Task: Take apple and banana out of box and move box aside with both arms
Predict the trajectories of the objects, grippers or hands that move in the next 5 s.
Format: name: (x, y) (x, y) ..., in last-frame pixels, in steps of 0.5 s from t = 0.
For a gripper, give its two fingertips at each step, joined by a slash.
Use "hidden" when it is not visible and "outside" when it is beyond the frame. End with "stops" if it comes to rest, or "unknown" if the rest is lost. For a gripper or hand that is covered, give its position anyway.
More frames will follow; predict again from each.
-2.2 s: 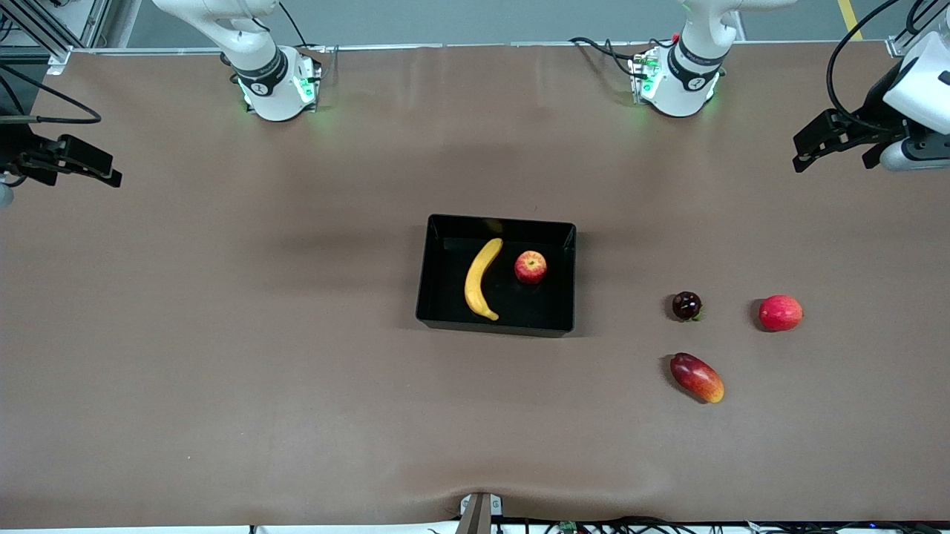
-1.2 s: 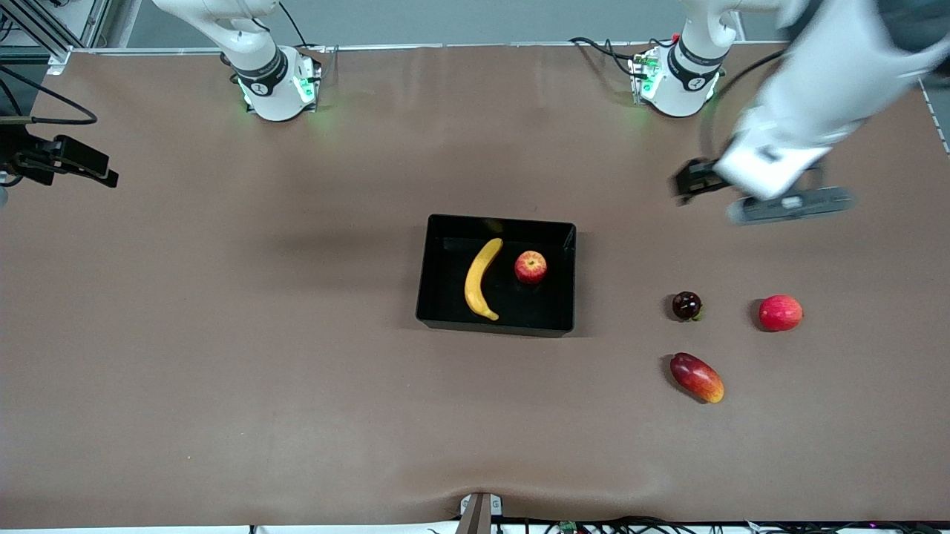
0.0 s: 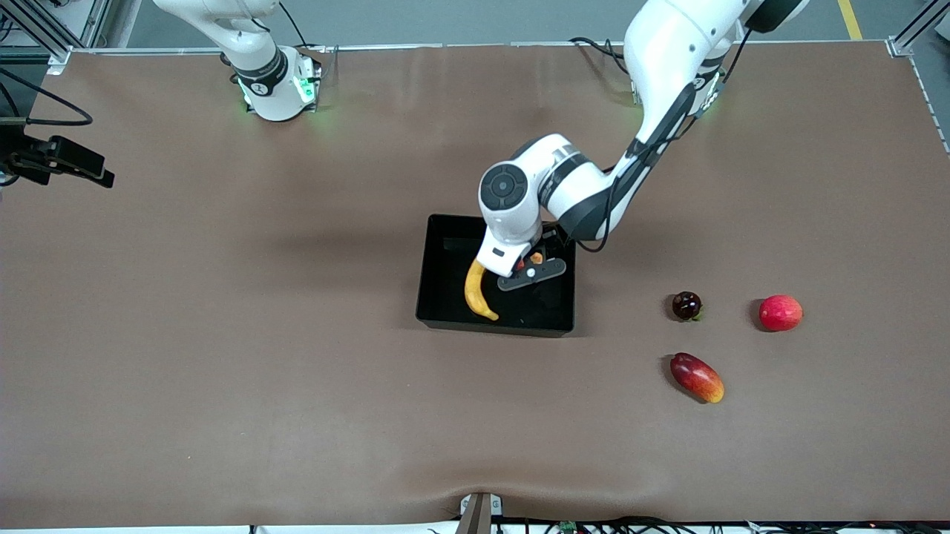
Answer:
red-yellow apple: (530, 267) (531, 268) (534, 270) hidden (747, 328) (741, 334) (736, 341) stops
robot's left gripper: (507, 263)/(546, 251) (508, 273)/(545, 261) (514, 278)/(543, 269) (553, 286)/(588, 276) (699, 323)/(738, 318) (728, 340)/(762, 337) (720, 344)/(751, 341) (720, 350)/(762, 346) (676, 324)/(724, 326) (532, 270)/(577, 274) (464, 268)/(504, 273)
robot's right gripper: (52, 179)/(111, 182) (64, 192)/(122, 194) (74, 209)/(129, 212) (86, 218)/(140, 221) (173, 234)/(222, 236) (184, 238)/(232, 241) (194, 246)/(242, 253) (226, 250)/(272, 259) (234, 249)/(280, 259) (241, 250)/(287, 259) (245, 251)/(290, 261)

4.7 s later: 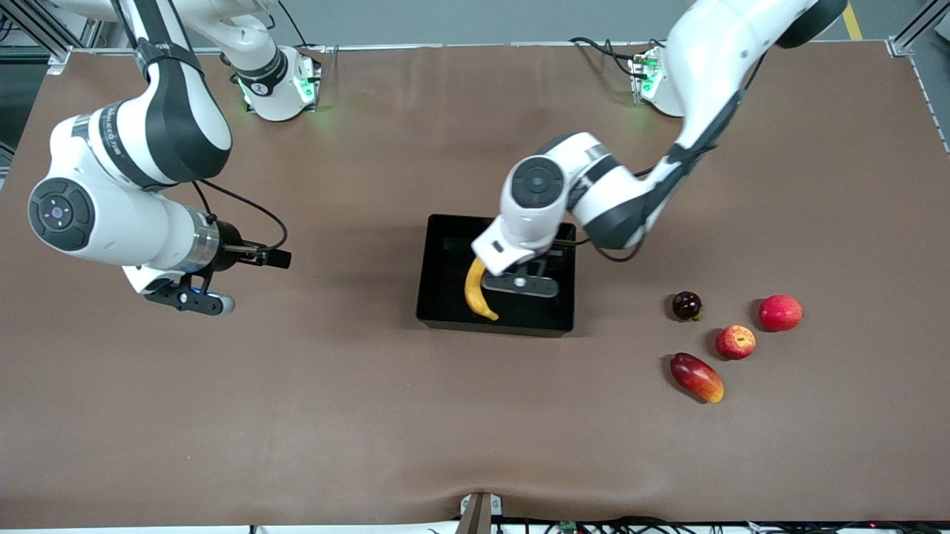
yellow banana: (479, 279) (480, 279) (487, 286) (494, 293) (504, 300) (598, 335) (693, 369) (770, 398) stops
black box: (497, 276) (497, 276) (497, 276) (497, 276) (497, 276) (497, 276) (497, 276) (495, 280) (462, 283) (392, 280) (297, 285)
robot's left gripper: (497, 263)/(540, 269) (451, 269)/(490, 272) (452, 275)/(483, 277) (456, 285)/(471, 286) (488, 290)/(505, 292) (622, 318)/(640, 324) (732, 354)/(749, 365) (762, 382)/(777, 394) (753, 384)/(768, 395) (760, 382)/(797, 406) (780, 367)/(826, 388)
robot's right gripper: (242, 251)/(287, 260) (247, 252)/(292, 261) (254, 255)/(297, 265) (266, 253)/(310, 264) (317, 249)/(358, 263) (382, 249)/(421, 262) (408, 264)/(441, 274) (422, 269)/(427, 270) (389, 268)/(392, 268) (313, 275)/(316, 275) (223, 283)/(225, 283)

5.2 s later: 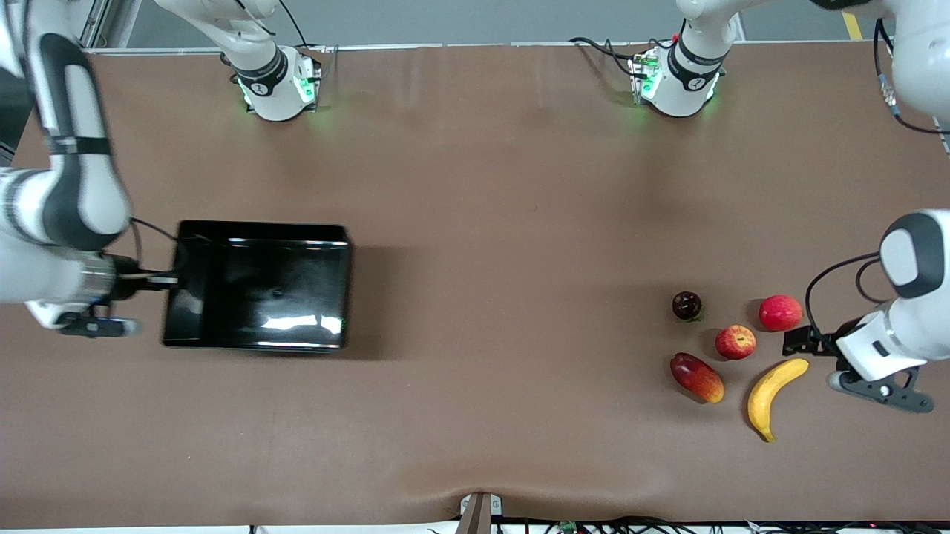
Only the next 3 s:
black box: (258, 286) (205, 283) (215, 283) stops
robot's left gripper: (786, 352)/(836, 366) (784, 315)/(838, 310) (817, 285)/(877, 277) (815, 231)/(882, 223) (803, 194)/(869, 185) (798, 182)/(863, 175) (794, 179)/(858, 176)
robot's right gripper: (181, 283)/(184, 283) (135, 276)/(136, 276) (149, 276)/(151, 276) (133, 283)/(157, 282) (81, 325)/(130, 314) (67, 311)/(128, 296) (60, 208)/(122, 209)

